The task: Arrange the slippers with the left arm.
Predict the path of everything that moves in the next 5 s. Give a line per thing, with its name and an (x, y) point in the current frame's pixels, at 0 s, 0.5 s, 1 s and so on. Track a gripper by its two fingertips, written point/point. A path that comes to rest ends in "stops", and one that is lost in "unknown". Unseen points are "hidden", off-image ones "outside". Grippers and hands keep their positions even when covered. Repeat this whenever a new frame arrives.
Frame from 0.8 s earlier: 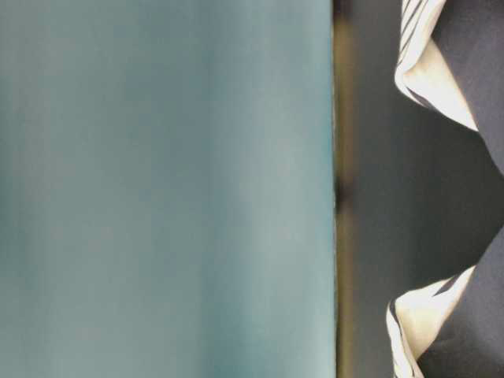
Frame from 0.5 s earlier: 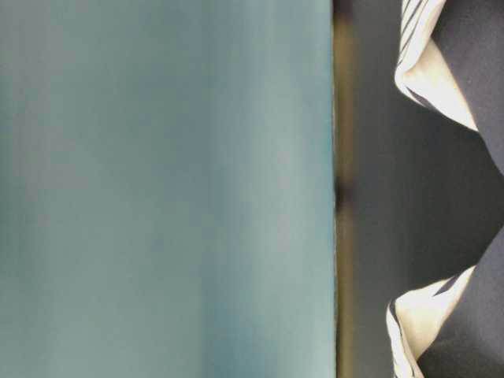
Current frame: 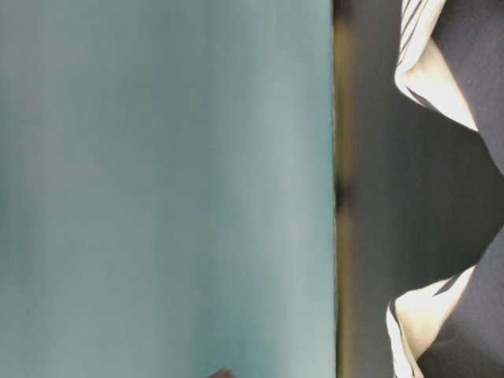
navy slipper with striped strap: (466, 331) (466, 331) (465, 330) (464, 330) (451, 329) (389, 317) (366, 272) (420, 276) (457, 274) (461, 272) (460, 269)
black robot gripper: outside (312, 347)/(309, 341) (350, 355)/(346, 349) (388, 363)/(384, 358) (409, 362)/(404, 357) (353, 316)/(350, 312) (321, 268)/(317, 264) (364, 265)/(361, 261) (404, 261)/(400, 257) (417, 257)/(410, 253) (431, 258)/(392, 243)

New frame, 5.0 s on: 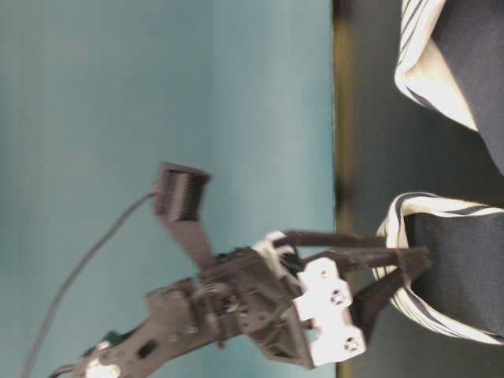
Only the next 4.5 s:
navy slipper with striped strap: (469, 57) (469, 57) (469, 57) (445, 65) (343, 89) (299, 105) (380, 127) (438, 136) (462, 132) (465, 134)
black robot gripper: (432, 258)/(391, 243) (376, 85)/(319, 64) (432, 45)/(382, 27) (418, 14)/(394, 5) (334, 64)/(328, 65) (314, 121)/(310, 125) (381, 142)/(377, 147) (418, 149)/(414, 154) (432, 146)/(428, 152) (438, 137)/(403, 169)

